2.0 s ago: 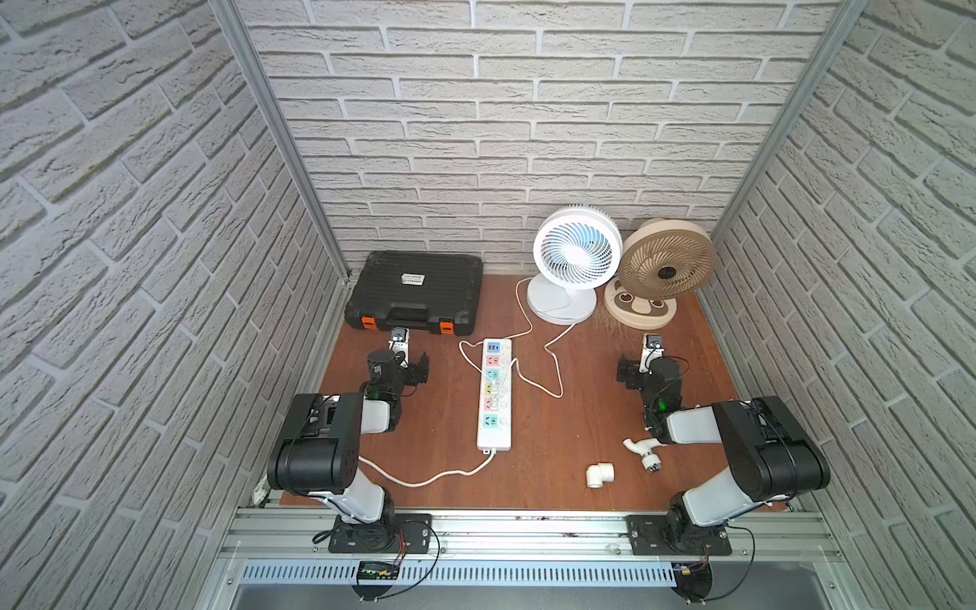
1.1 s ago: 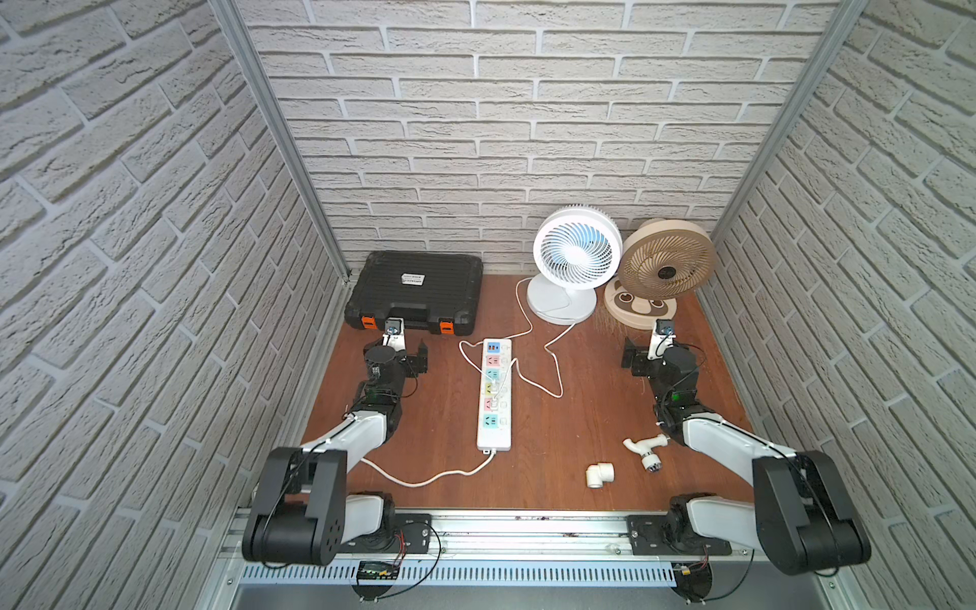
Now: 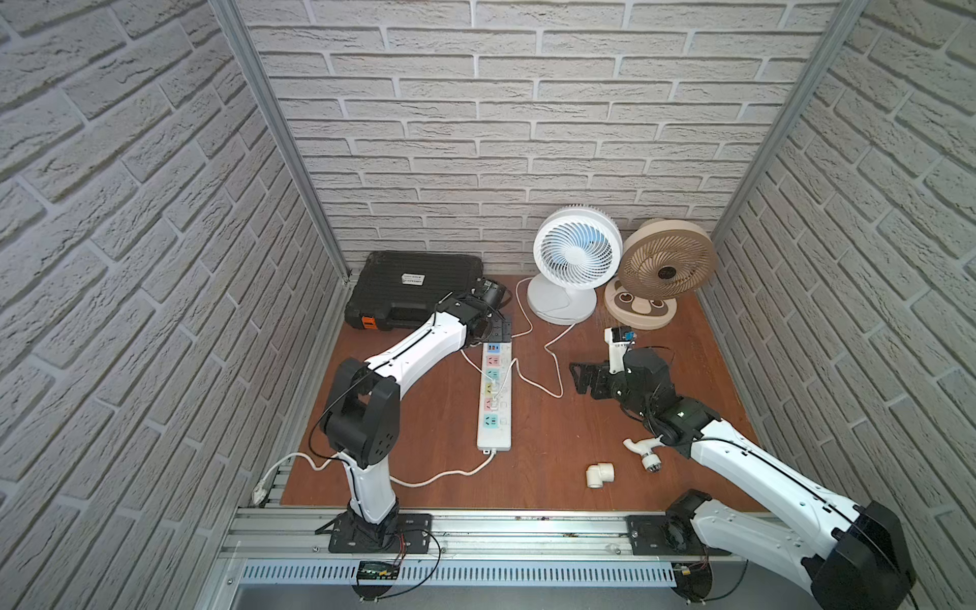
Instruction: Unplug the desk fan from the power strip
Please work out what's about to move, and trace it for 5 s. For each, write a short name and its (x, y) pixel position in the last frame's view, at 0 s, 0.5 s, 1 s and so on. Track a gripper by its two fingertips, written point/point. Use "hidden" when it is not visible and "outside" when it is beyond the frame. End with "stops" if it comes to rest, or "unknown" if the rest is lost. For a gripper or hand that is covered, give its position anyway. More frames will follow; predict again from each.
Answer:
left gripper: (488, 340)/(509, 340) (486, 351)/(515, 352) (479, 357)/(517, 360) stops
right gripper: (578, 392)/(570, 364) (575, 401)/(567, 372) (573, 406)/(564, 375) (575, 407)/(566, 377) (561, 419)/(552, 390) (540, 423)/(530, 396) (519, 428)/(509, 402) (506, 430)/(495, 406) stops

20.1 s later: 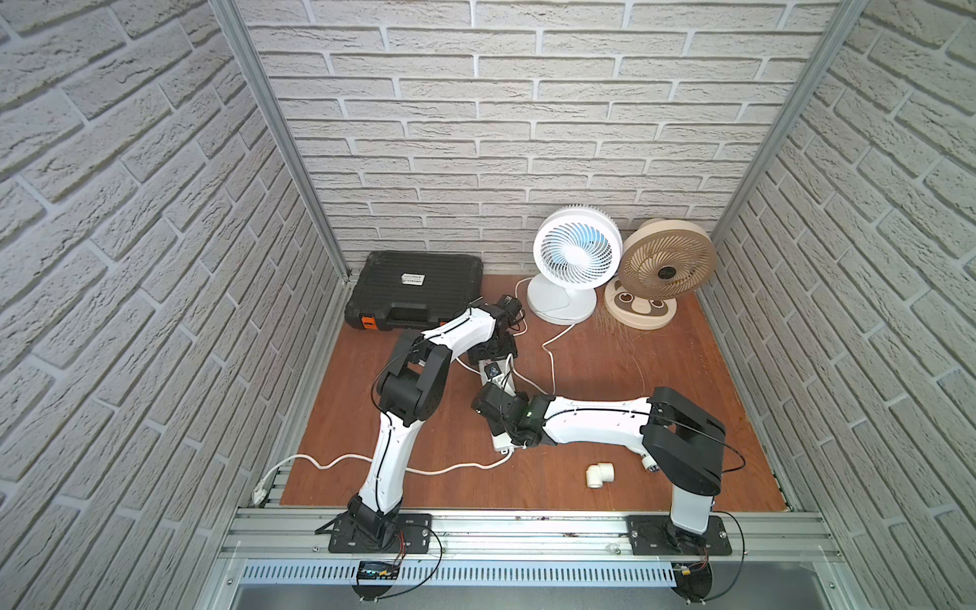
right gripper: (496, 433)/(488, 412) (505, 427)/(497, 403) (504, 429)/(496, 405) (503, 430)/(495, 408) (502, 432)/(494, 410) (518, 419)/(514, 403) (547, 402)/(544, 389) (576, 386)/(575, 376) (602, 372)/(601, 365) (609, 367)/(607, 358) (613, 366)/(616, 349)

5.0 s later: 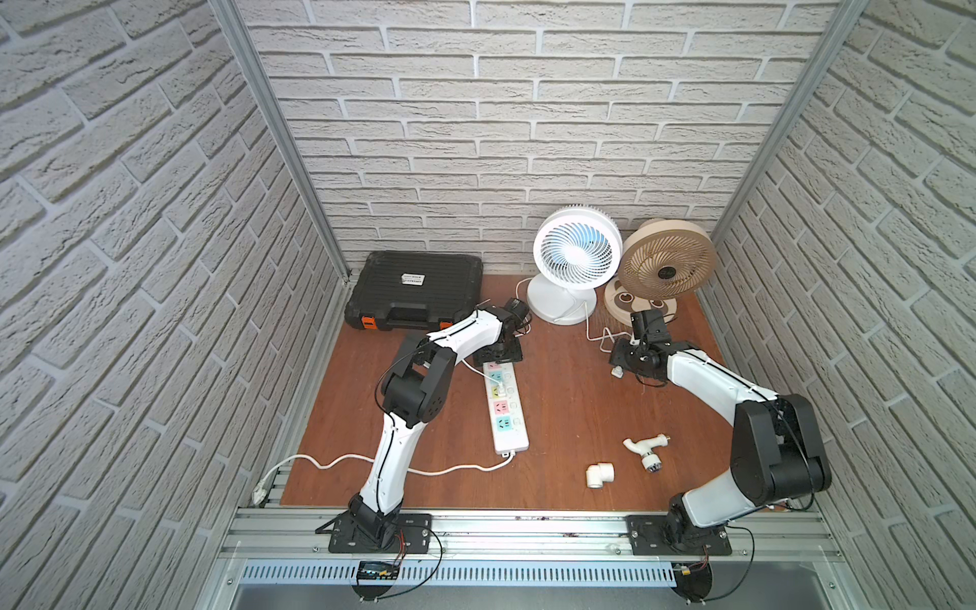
right gripper: (613, 366)/(616, 349) (619, 368)/(622, 348) (576, 395)/(563, 371) (537, 409)/(524, 382) (513, 414)/(499, 387) (508, 417)/(497, 391) (504, 420)/(494, 397) (503, 419)/(494, 396) (503, 417)/(496, 393) (503, 415)/(497, 390) (498, 421)/(491, 401)

